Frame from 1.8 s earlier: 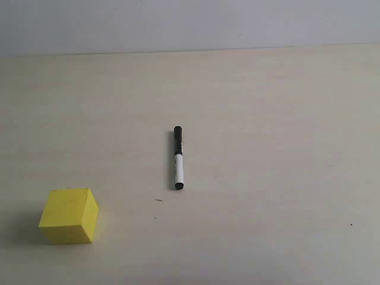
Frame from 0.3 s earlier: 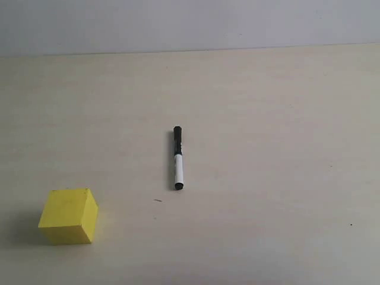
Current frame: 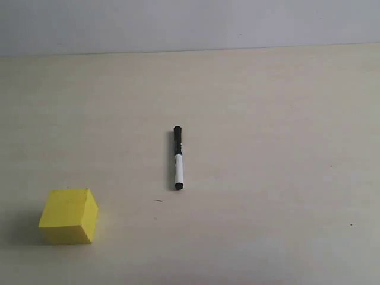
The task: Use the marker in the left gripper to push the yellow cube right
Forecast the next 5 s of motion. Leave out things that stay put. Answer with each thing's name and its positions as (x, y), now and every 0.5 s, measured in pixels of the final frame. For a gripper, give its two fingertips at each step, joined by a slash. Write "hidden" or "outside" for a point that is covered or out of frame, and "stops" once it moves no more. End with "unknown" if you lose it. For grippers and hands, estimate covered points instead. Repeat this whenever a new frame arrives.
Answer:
black and white marker: (179, 157) (179, 157) (179, 157) (179, 157) (179, 157) (179, 157) (131, 146) (9, 118) hidden hidden (0, 240)
robot's left gripper: outside (124, 125)/(124, 125) (170, 147)/(170, 147) (163, 153)/(186, 155) (170, 166)/(191, 168) (172, 167)/(192, 168) (175, 144)/(186, 146) outside outside outside outside

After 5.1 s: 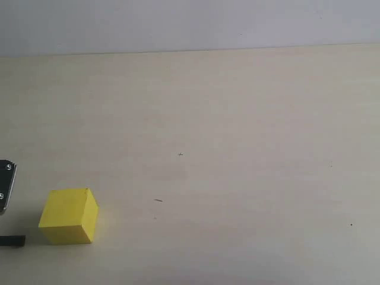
black and white marker: (0, 241) (0, 227) (0, 213) (16, 213) (32, 212) (48, 212) (77, 209) (107, 207) (109, 213) (127, 202) (118, 205)
yellow cube: (69, 217) (69, 217) (69, 217) (92, 217) (114, 218) (137, 218) (161, 211) (185, 204) (197, 201) (201, 201) (207, 201)
robot's left gripper: outside outside outside outside outside (39, 209)/(35, 222) (77, 220)/(73, 233) (83, 219)/(80, 232) (98, 211)/(95, 224) (125, 206)/(122, 219) (109, 202)/(106, 215)

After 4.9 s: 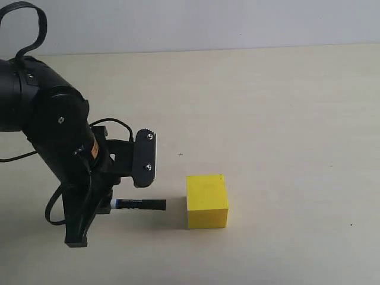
black and white marker: (116, 204) (123, 208) (123, 207) (122, 209) (121, 209) (122, 209) (121, 206) (134, 205) (150, 203) (159, 204) (182, 202)
yellow cube: (207, 201) (207, 201) (207, 201) (207, 201) (207, 201) (207, 201) (207, 201) (209, 201) (218, 200) (249, 199) (262, 198)
robot's left gripper: (107, 203)/(104, 216) (116, 208)/(113, 220) (116, 206)/(113, 218) (115, 206)/(113, 219) (112, 208)/(110, 221) (112, 208)/(110, 221) (111, 204)/(109, 217) (114, 200)/(113, 213) (127, 204)/(126, 216) (151, 203)/(151, 216) (186, 200)/(187, 213)

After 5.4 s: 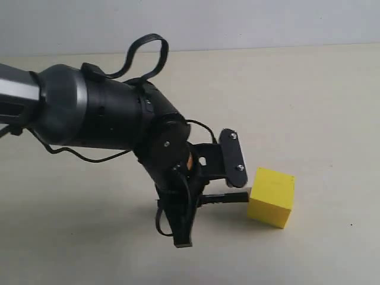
black and white marker: (201, 200) (208, 202) (223, 202) (239, 201) (254, 201) (211, 177) (174, 148) (178, 145) (179, 149) (179, 155) (179, 157)
yellow cube: (271, 197) (291, 199) (299, 199) (308, 199) (316, 198) stops
robot's left gripper: (192, 201)/(192, 214) (197, 203)/(198, 217) (212, 198)/(213, 211) (221, 202)/(222, 216) (241, 200)/(242, 214) (201, 183)/(206, 194) (173, 156)/(184, 156) (177, 154)/(188, 153) (179, 152)/(190, 150) (179, 165)/(190, 164) (179, 165)/(190, 164)

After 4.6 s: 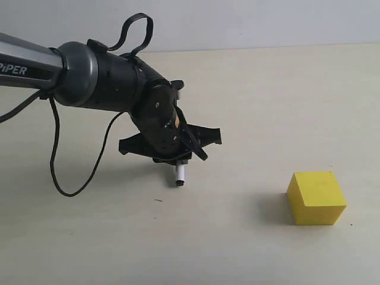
robot's left gripper: (179, 164)/(190, 163) (179, 166)/(189, 165) (179, 167)/(190, 166) (181, 165)/(191, 164) (170, 159)/(200, 160) (183, 123)/(183, 123) (118, 120)/(118, 120) (112, 114)/(112, 115) outside outside outside

